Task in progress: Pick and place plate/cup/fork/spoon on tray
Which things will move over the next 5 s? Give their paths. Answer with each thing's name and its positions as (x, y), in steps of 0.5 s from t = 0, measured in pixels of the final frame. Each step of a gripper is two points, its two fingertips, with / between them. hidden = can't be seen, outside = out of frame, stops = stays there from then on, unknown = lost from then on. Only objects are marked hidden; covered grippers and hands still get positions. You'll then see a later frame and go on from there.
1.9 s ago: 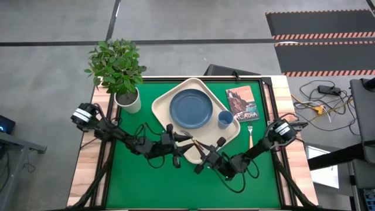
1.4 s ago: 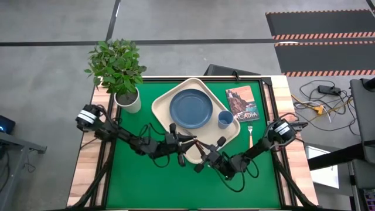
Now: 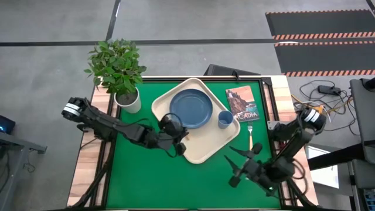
spoon with orange handle: (184, 135) hidden (206, 140) (210, 144) (210, 144) (210, 144) (210, 144) (211, 144) (211, 142) (208, 141) (206, 144)
robot's left gripper: (187, 131)/(188, 131) (194, 134)/(194, 134) (198, 134)/(199, 136) (199, 144)/(200, 146) (199, 152)/(200, 155) (200, 147)/(201, 154) (201, 148)/(203, 155) (201, 149)/(201, 151) (200, 146)/(200, 147) (195, 142)/(195, 142) (193, 147)/(193, 148)
robot's right gripper: (223, 153)/(228, 146) (236, 143)/(238, 139) stops

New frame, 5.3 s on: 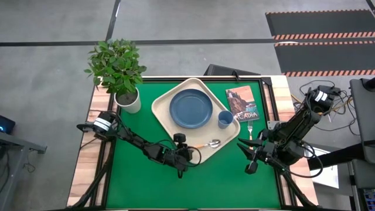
robot's left gripper: (193, 147)/(193, 150) (190, 145)/(190, 146) (188, 148)/(188, 148) (191, 146)/(191, 146) (186, 139)/(186, 139) (175, 133)/(175, 133) (167, 129)/(167, 129) stops
robot's right gripper: (237, 143)/(238, 140) (237, 143)/(238, 140) (237, 143)/(238, 140) (234, 143)/(234, 143) (216, 138)/(216, 138) (190, 138)/(190, 138) (187, 143)/(187, 142) (189, 146)/(189, 146) (192, 152)/(192, 151) (193, 155)/(193, 155) (189, 154)/(189, 154)

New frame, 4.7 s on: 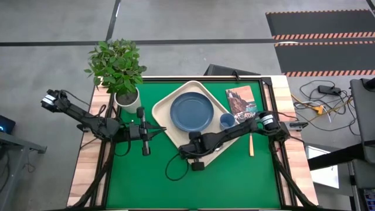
fork with orange handle: (251, 139) (251, 139) (251, 139) (251, 139) (251, 139) (251, 137) (252, 136) (251, 135) (251, 133) (235, 126) (210, 138)
robot's left gripper: (167, 128)/(167, 128) (167, 128)/(167, 128) (167, 128)/(167, 128) (167, 129)/(167, 129) (167, 129)/(167, 129) (167, 128)/(167, 128) (167, 128)/(167, 128) (167, 129)/(167, 129) (167, 129)/(167, 129) (167, 129)/(167, 129) (176, 136)/(176, 136)
robot's right gripper: (190, 152)/(190, 152) (193, 156)/(193, 156) (195, 159)/(195, 159) (216, 161)/(216, 161) (248, 154)/(248, 154) (250, 149)/(251, 149) (249, 145)/(255, 143) (251, 146)/(252, 145) (255, 145)/(256, 145) (237, 130)/(238, 129) (210, 139)/(211, 138)

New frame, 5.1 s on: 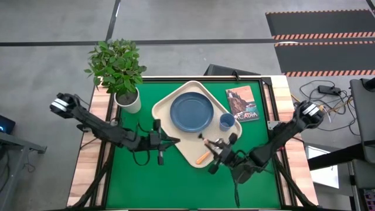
fork with orange handle: (206, 141) (193, 149) (187, 155) (181, 160) (175, 166) (175, 162) (175, 159) (175, 159) (174, 159) (175, 161) (177, 172)
robot's left gripper: (179, 140)/(179, 140) (186, 146)/(187, 147) (187, 144)/(187, 153) (188, 140)/(189, 146) (189, 142)/(189, 142) (182, 149)/(182, 149) (172, 164)/(172, 164) (172, 163)/(172, 165) (173, 157)/(175, 163) (174, 161)/(175, 164) (175, 167)/(175, 168)
robot's right gripper: (206, 142)/(207, 141) (193, 148)/(194, 147) (190, 145)/(192, 144) (189, 144)/(192, 141) (189, 144)/(189, 144) (198, 147)/(198, 147) (214, 137)/(214, 137) (216, 136)/(216, 136) (216, 136)/(216, 136) (216, 136)/(216, 136) (214, 142)/(215, 141)

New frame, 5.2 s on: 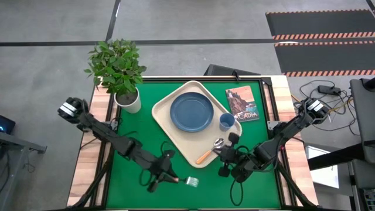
fork with orange handle: (179, 179) (177, 179) (179, 177) (179, 177) (179, 177) (179, 178) (183, 167) (189, 154) (197, 138) (199, 132) (200, 130)
robot's left gripper: (179, 179)/(178, 180) (180, 182)/(179, 183) (182, 178)/(181, 180) (181, 180)/(180, 182) (181, 180)/(180, 182) (183, 176)/(181, 180) (183, 169)/(179, 176) (184, 150)/(183, 157) (193, 139)/(194, 146) (197, 131)/(200, 137) (199, 129)/(202, 134)
robot's right gripper: (212, 149)/(212, 149) (200, 172)/(200, 169) (186, 178)/(184, 168) (181, 188)/(179, 182) (179, 185)/(179, 184) (179, 184)/(179, 184) (179, 176)/(179, 176) (183, 156)/(183, 156) (195, 134)/(195, 134) (198, 129)/(198, 129) (199, 127)/(199, 127)

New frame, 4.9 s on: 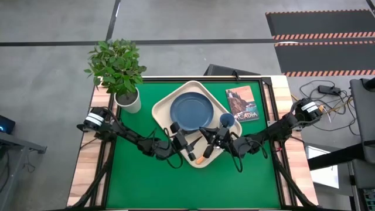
fork with orange handle: (200, 130) (200, 130) (200, 130) (199, 130) (198, 132) (196, 133) (194, 134) (193, 135) (190, 132) (197, 132) (200, 134)
robot's left gripper: (198, 130)/(202, 136) (201, 131)/(203, 134) (202, 132)/(202, 132) (201, 133)/(202, 134) (199, 131)/(201, 135) (198, 133)/(199, 134) (196, 137)/(197, 138) (192, 137)/(193, 138) (192, 133)/(192, 134) (198, 133)/(199, 134) (197, 135)/(198, 136)
robot's right gripper: (199, 127)/(199, 127) (199, 127)/(199, 126) (199, 127)/(199, 127) (199, 127)/(199, 127) (197, 128)/(197, 128) (197, 127)/(198, 127) (198, 128)/(200, 125) (207, 134)/(212, 128) (221, 145)/(224, 138) (229, 152)/(231, 145) (229, 153)/(231, 147)

